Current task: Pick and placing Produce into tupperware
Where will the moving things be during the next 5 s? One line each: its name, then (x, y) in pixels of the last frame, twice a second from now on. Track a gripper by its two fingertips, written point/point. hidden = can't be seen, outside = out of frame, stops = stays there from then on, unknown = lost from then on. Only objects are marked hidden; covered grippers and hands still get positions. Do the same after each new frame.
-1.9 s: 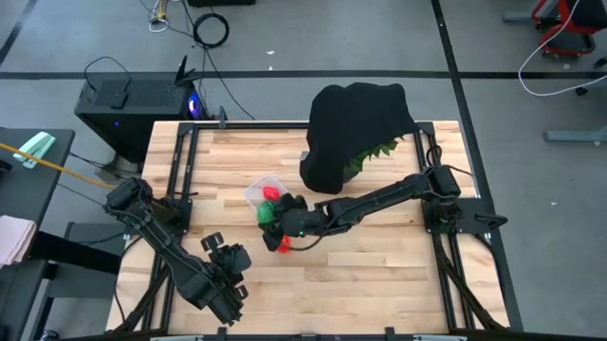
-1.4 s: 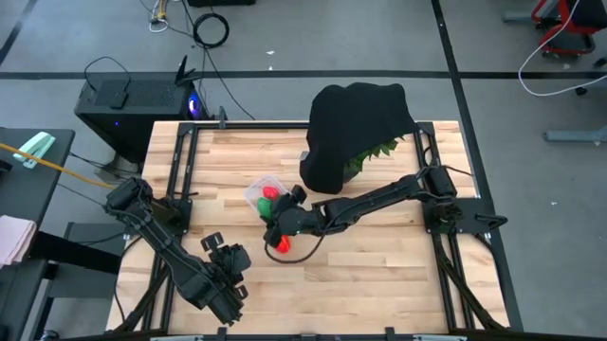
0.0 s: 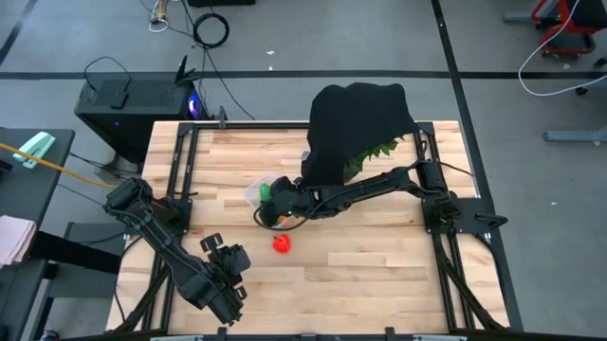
green toy cucumber: (267, 195) (267, 204) (269, 213) stops
robot's right gripper: (262, 201)/(273, 192) (263, 211)/(273, 200) (263, 214)/(274, 202) (264, 234)/(272, 219) (293, 281)/(299, 263) (284, 283)/(291, 262) (287, 269)/(298, 251) (281, 253)/(298, 234) (279, 257)/(295, 240) (273, 254)/(289, 237) (273, 249)/(287, 233)

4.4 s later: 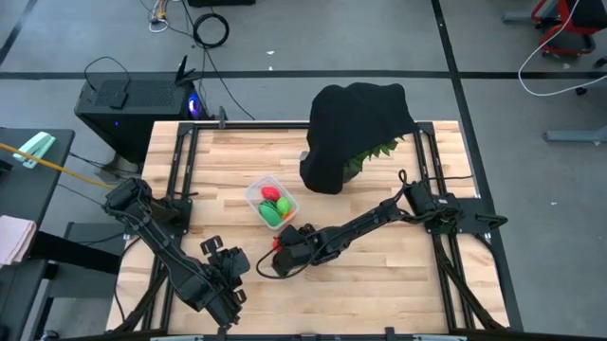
red toy pepper: (282, 243) (282, 243) (282, 243) (275, 239) (264, 232) (258, 215) (260, 197) (261, 196) stops
robot's right gripper: (274, 256)/(290, 239) (273, 249)/(287, 233) (274, 248)/(286, 235) (275, 254)/(286, 241) (260, 261)/(269, 245) (254, 216)/(265, 201) (251, 203)/(259, 185) (257, 202)/(265, 185) (256, 205)/(265, 184) (261, 221)/(266, 200) (279, 259)/(285, 242)

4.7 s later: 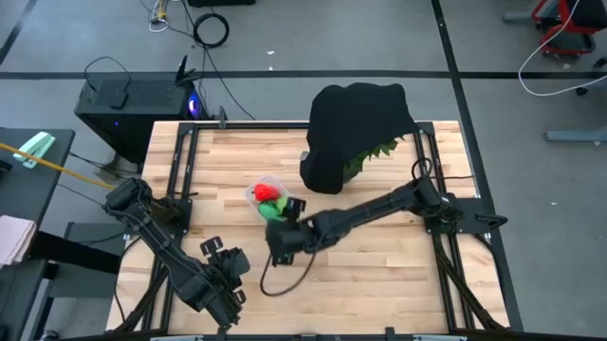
robot's left gripper: (234, 262)/(239, 272) (235, 261)/(240, 271) (237, 258)/(242, 268) (238, 256)/(243, 266) (240, 253)/(245, 262) (239, 253)/(244, 263) (238, 255)/(243, 264) (243, 246)/(249, 255) (247, 241)/(252, 250) (251, 237)/(257, 247) (282, 221)/(287, 230)
robot's right gripper: (274, 234)/(279, 215) (285, 262)/(293, 247) (330, 228)/(332, 220) (362, 203)/(357, 198) (365, 195)/(365, 195) (387, 180)/(387, 180) (390, 180)/(390, 180) (392, 180)/(392, 180) (382, 191)/(382, 191) (378, 192)/(378, 192) (371, 203)/(371, 203)

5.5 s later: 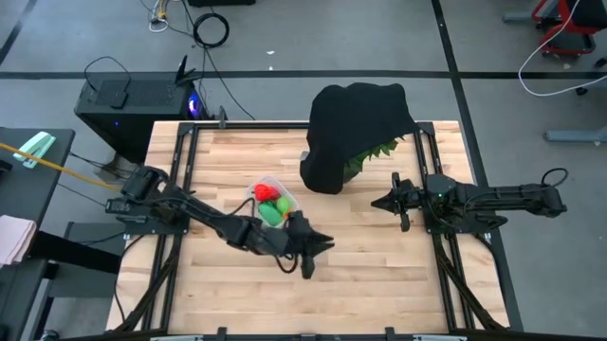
robot's left gripper: (333, 238)/(334, 243) (327, 217)/(327, 217) (294, 191)/(295, 192) (246, 176)/(246, 177) (240, 175)/(240, 175) (240, 180)/(240, 181) (231, 180)/(231, 180) (232, 179)/(232, 179) (233, 180)/(233, 180) (235, 193)/(235, 193) (238, 202)/(238, 202)
robot's right gripper: (370, 203)/(370, 203) (370, 201)/(370, 201) (370, 196)/(370, 196) (369, 197)/(369, 197) (369, 188)/(370, 188) (369, 185)/(369, 185) (368, 185)/(368, 185) (368, 185)/(368, 184) (368, 183)/(368, 183) (368, 180)/(368, 180) (366, 189)/(366, 189)

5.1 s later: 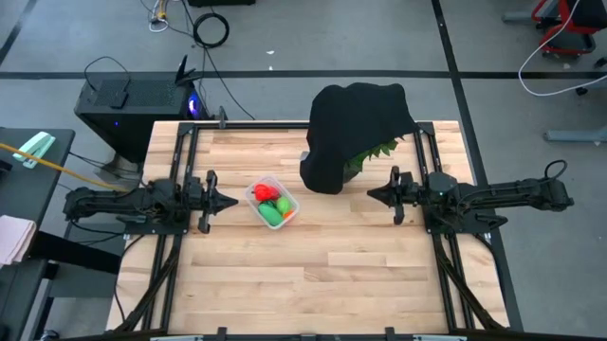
robot's right gripper: (366, 192)/(366, 192) (372, 185)/(372, 185) (376, 194)/(376, 194) stops

